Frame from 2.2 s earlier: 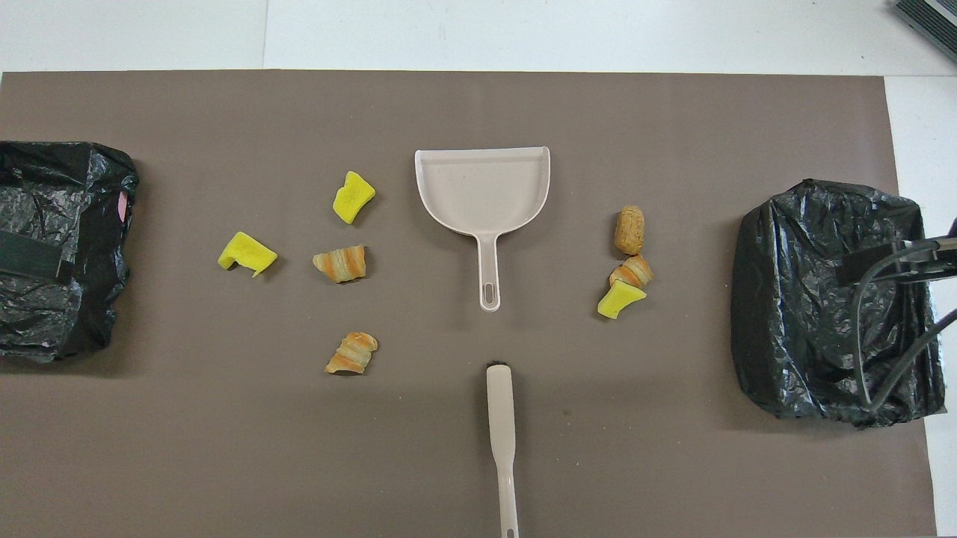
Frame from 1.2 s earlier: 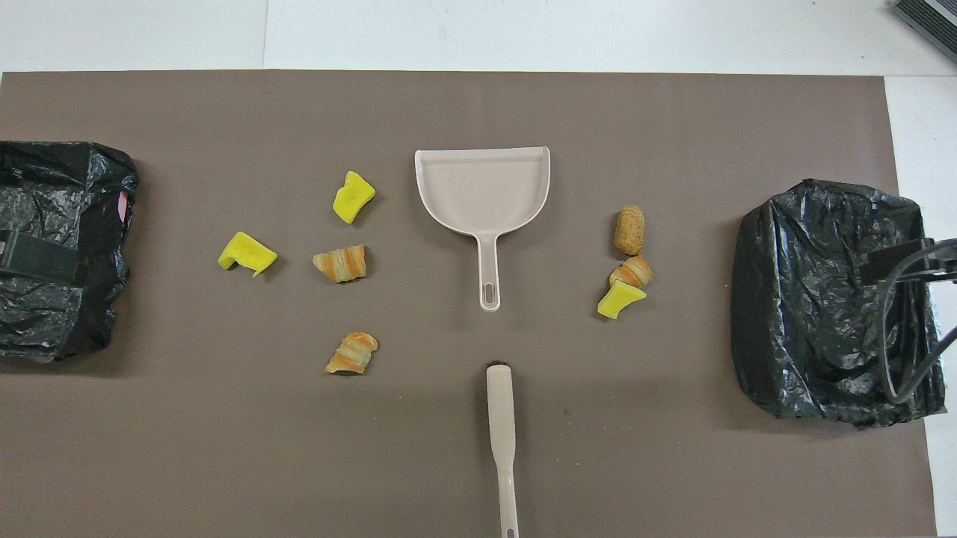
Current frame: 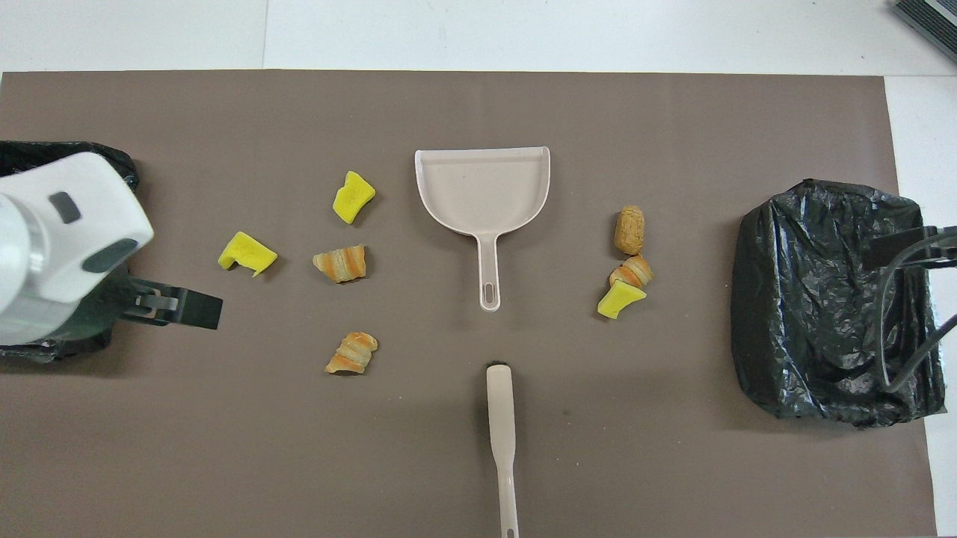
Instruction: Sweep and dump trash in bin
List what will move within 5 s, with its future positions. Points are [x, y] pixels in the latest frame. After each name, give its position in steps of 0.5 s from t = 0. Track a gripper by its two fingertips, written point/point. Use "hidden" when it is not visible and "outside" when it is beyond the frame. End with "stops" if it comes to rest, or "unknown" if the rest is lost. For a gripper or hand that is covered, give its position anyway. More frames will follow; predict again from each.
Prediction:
beige dustpan: [483, 203] [483, 203] [483, 203] [483, 203] [483, 203] [483, 203] [483, 203] [483, 203] [488, 198] [499, 189] [508, 177]
beige hand brush: [502, 448] [502, 448] [502, 448] [502, 448] [502, 448] [502, 448] [502, 448] [502, 448] [495, 453] [480, 460] [468, 454]
robot's left gripper: [236, 326]/[149, 314] [376, 367]/[301, 359] [451, 406]/[383, 401] [511, 446]/[450, 442] [525, 483]/[466, 479] [527, 488]/[470, 487] [520, 489]/[479, 488] [522, 492]/[481, 491] [506, 496]/[490, 496] [479, 502]/[463, 500] [403, 443]/[386, 440]
robot's right gripper: outside/[871, 260] [949, 252]/[863, 255] [914, 256]/[833, 260] [786, 232]/[714, 230] [637, 238]/[574, 228] [566, 248]/[505, 239] [517, 251]/[459, 246] [518, 269]/[464, 267] [499, 272]/[480, 271] [527, 251]/[508, 252] [627, 233]/[608, 237]

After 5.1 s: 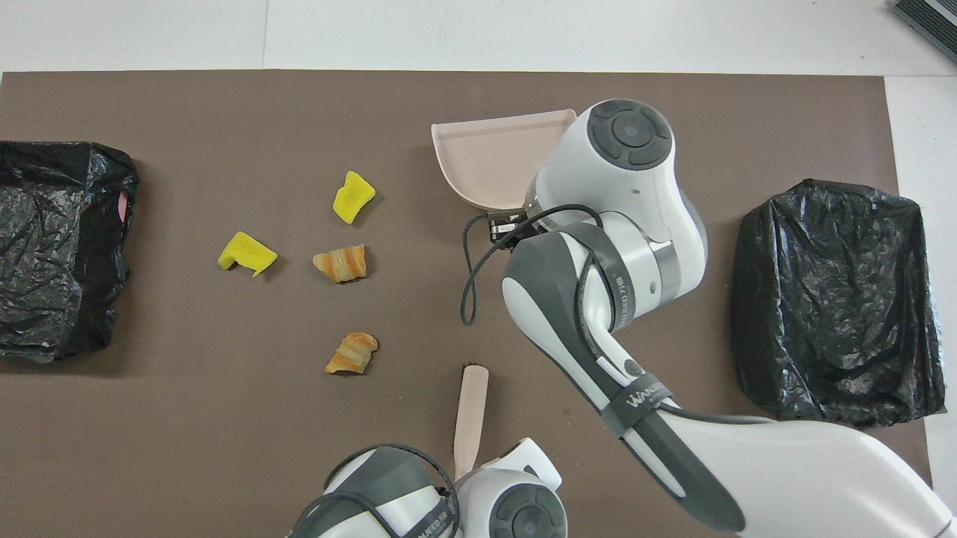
beige dustpan: [510, 175] [624, 165] [591, 213] [547, 257] [516, 282] [496, 295] [484, 304] stops
beige hand brush: [467, 453] [310, 326] [218, 268] [186, 254] [207, 269] [259, 299] [299, 329] [349, 349] [419, 374] [370, 417] [332, 436]
yellow sponge piece: [248, 253] [248, 253] [248, 253] [248, 253] [262, 259] [312, 286] [348, 308] [391, 317] [461, 323] stops
striped croissant piece: [341, 263] [341, 263] [341, 263] [341, 263] [341, 263] [345, 264] [359, 266] [385, 268] [431, 271] [407, 284] [407, 284]
striped croissant piece: [351, 353] [351, 353] [351, 353] [351, 353] [351, 353] [351, 353] [352, 352] [356, 351] hidden hidden [372, 362]
robot's left gripper: [387, 427]/[370, 424] [273, 331]/[256, 327] [182, 283]/[166, 278] [160, 282]/[146, 275] [210, 305]/[197, 297] [262, 344]/[249, 337] [313, 368]/[298, 365] [391, 381]/[375, 380] [424, 403]/[408, 401] [379, 447]/[361, 446] [351, 464]/[335, 471]
robot's right gripper: [646, 234]/[627, 239] [709, 230]/[694, 243] [683, 249]/[676, 267] [650, 266]/[644, 285] [598, 293]/[595, 312] [575, 304]/[572, 323] stops

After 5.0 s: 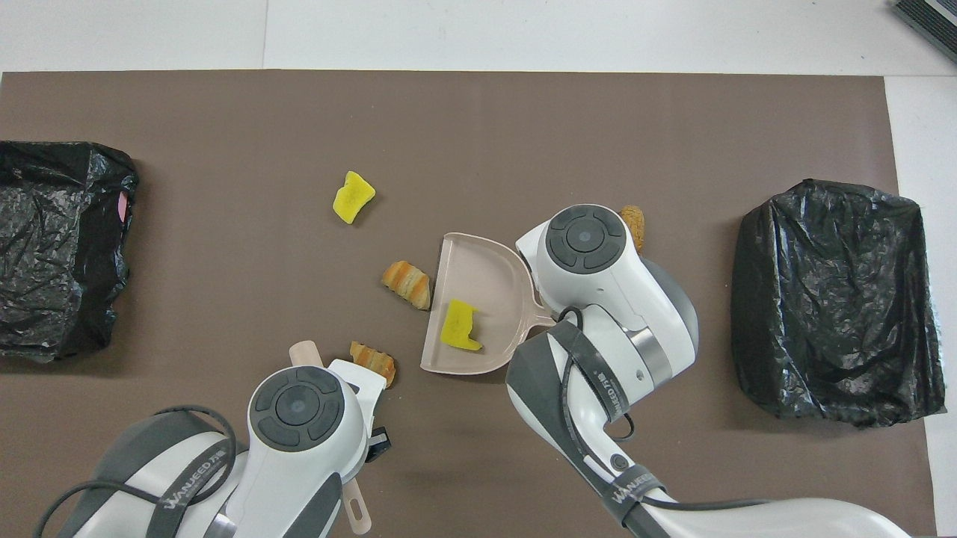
beige hand brush: [332, 436] [350, 424] [370, 413] [380, 385] [396, 360] [433, 370] [451, 381] [438, 374] [404, 345] [366, 309] [298, 208]
yellow sponge piece: [459, 326] [459, 326] [459, 326] [459, 326] [458, 327] [492, 319] [509, 317] [503, 315] [499, 317] stops
striped croissant piece: [407, 284] [407, 284] [407, 284] [407, 284] [414, 278] [441, 272] [438, 260] stops
striped croissant piece: [372, 362] [372, 361] [378, 355] [390, 339] [413, 316] [461, 317] [484, 321] [474, 314] [467, 308] [460, 302] [458, 300]
robot's left gripper: [351, 464]/[335, 471] [367, 449]/[351, 458] [400, 430]/[387, 439] [408, 385]/[396, 393] [414, 386]/[399, 389] [438, 404]/[423, 403] [458, 416]/[443, 414] [446, 409]/[430, 407] [390, 369]/[374, 366] [325, 307]/[310, 303] [288, 241]/[274, 235]

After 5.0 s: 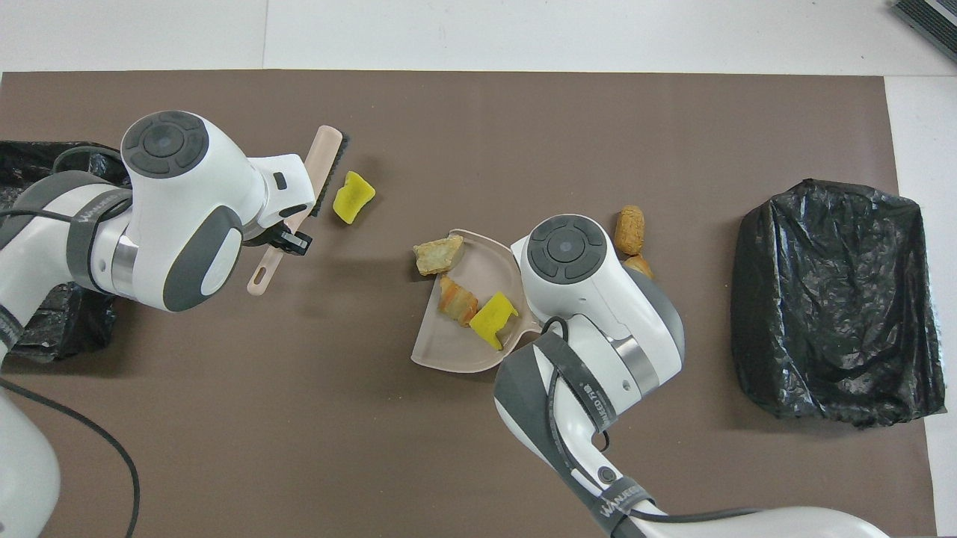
beige dustpan: [480, 305] [480, 305] [480, 305] [480, 305] [480, 305] [480, 305] [480, 305] [480, 305] [484, 302] [513, 279] [560, 244]
beige hand brush: [298, 208] [289, 211] [316, 232] [352, 267] [394, 320] [402, 355] [400, 378] [393, 371] [371, 359] [360, 389] [380, 434]
yellow sponge piece: [492, 318] [492, 318] [492, 318] [492, 319] [491, 337] [483, 347] [475, 351] [474, 351] [476, 347] [504, 327] [551, 294]
yellow sponge piece: [353, 196] [354, 197] [369, 211] [405, 236] [448, 281] [458, 305] [459, 318] [458, 319] [459, 317] [485, 295] [530, 257]
striped croissant piece: [437, 254] [437, 254] [437, 254] [441, 257] [479, 269] [493, 280] [495, 288] [495, 288] [499, 285] [530, 265] [580, 230]
striped croissant piece: [458, 300] [458, 300] [458, 300] [460, 302] [479, 311] [487, 320] [490, 326] [490, 326] [494, 323] [522, 305] [570, 272]
robot's left gripper: [288, 241]/[274, 235] [279, 244]/[266, 237] [312, 268]/[299, 259] [358, 317]/[346, 309] [392, 361]/[378, 354] [401, 402]/[386, 395] [391, 403]/[375, 398] [387, 389]/[370, 384] [351, 394]/[333, 393] [377, 437]/[360, 438] [404, 493]/[387, 493]
robot's right gripper: [568, 322]/[562, 340] [568, 322]/[562, 340] [568, 322]/[562, 340] [568, 322]/[562, 340] [568, 322]/[562, 340] [568, 322]/[562, 340] [568, 322]/[562, 340] [568, 321]/[562, 339] [582, 317]/[575, 335] [624, 299]/[615, 317] [701, 271]/[691, 290]

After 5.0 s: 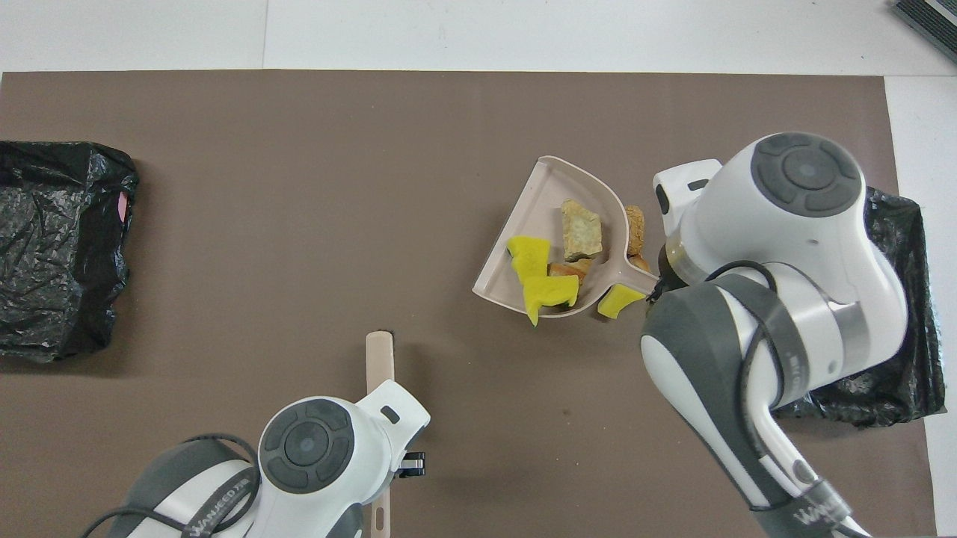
beige dustpan: [559, 244] [646, 231] [825, 246] [890, 275] [931, 285] [933, 285] [937, 290] [948, 297] [947, 281] [908, 255] [801, 202]
beige hand brush: [380, 433] [408, 461] [435, 486] [435, 489] [444, 487] [450, 485] stops
yellow sponge piece: [550, 294] [639, 283] [825, 301] [895, 331] [921, 338] [886, 345] [851, 352] [851, 353] [857, 357] [859, 359] hidden
yellow sponge piece: [529, 257] [612, 243] [789, 258] [855, 289] [887, 297] [867, 300] [845, 305] [848, 304] [848, 307] [846, 308] hidden
striped croissant piece: [580, 230] [665, 217] [841, 232] [908, 260] [929, 266] [898, 270] [865, 275] [870, 276] [881, 273] hidden hidden
striped croissant piece: [570, 272] [655, 259] [832, 274] [900, 302] [934, 307] [910, 314] [885, 325] [887, 329] [885, 327] [884, 326] hidden
robot's left gripper: [404, 493]/[387, 493] [433, 525]/[417, 525] [449, 536]/[433, 537] [450, 537]/outside [463, 536]/[430, 537] [470, 486]/[411, 483] [401, 376]/[338, 369] [284, 296]/[211, 289] [174, 252]/[92, 244] [134, 250]/[47, 240] [140, 251]/[55, 241]
robot's right gripper: [701, 271]/[691, 290] [816, 262]/[808, 281] [953, 287]/[947, 307] outside outside outside outside outside outside outside [922, 258]/[901, 277]

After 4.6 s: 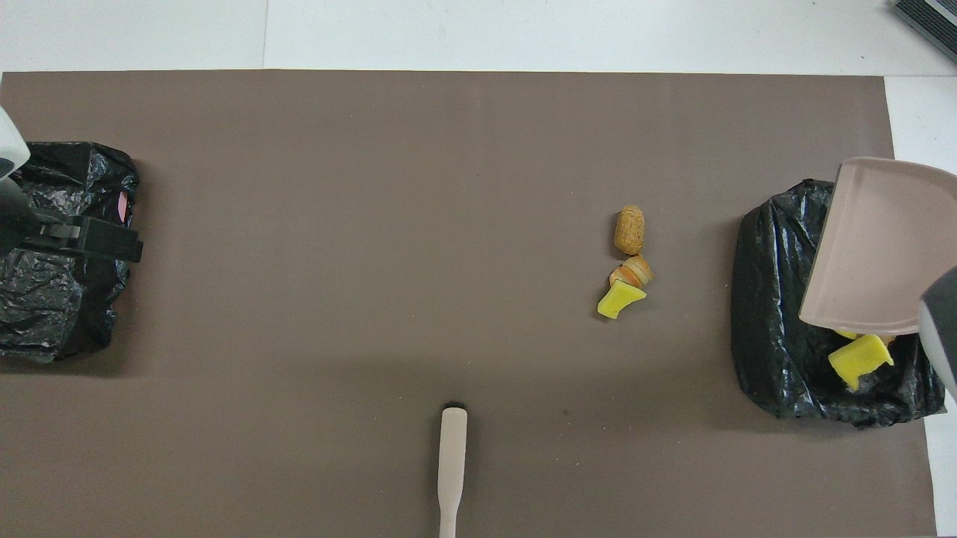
beige dustpan: [897, 250] [776, 193] [687, 196] [628, 201] [513, 221] [472, 217] [463, 208] [455, 206] stops
robot's right gripper: outside [888, 260]/[866, 278] [745, 282]/[722, 291] [632, 284]/[610, 287] [528, 298]/[507, 296] [470, 289]/[451, 286] [462, 279]/[443, 276] [457, 277]/[437, 274] [471, 279]/[422, 272] [514, 253]/[456, 239] [557, 294]/[492, 280]

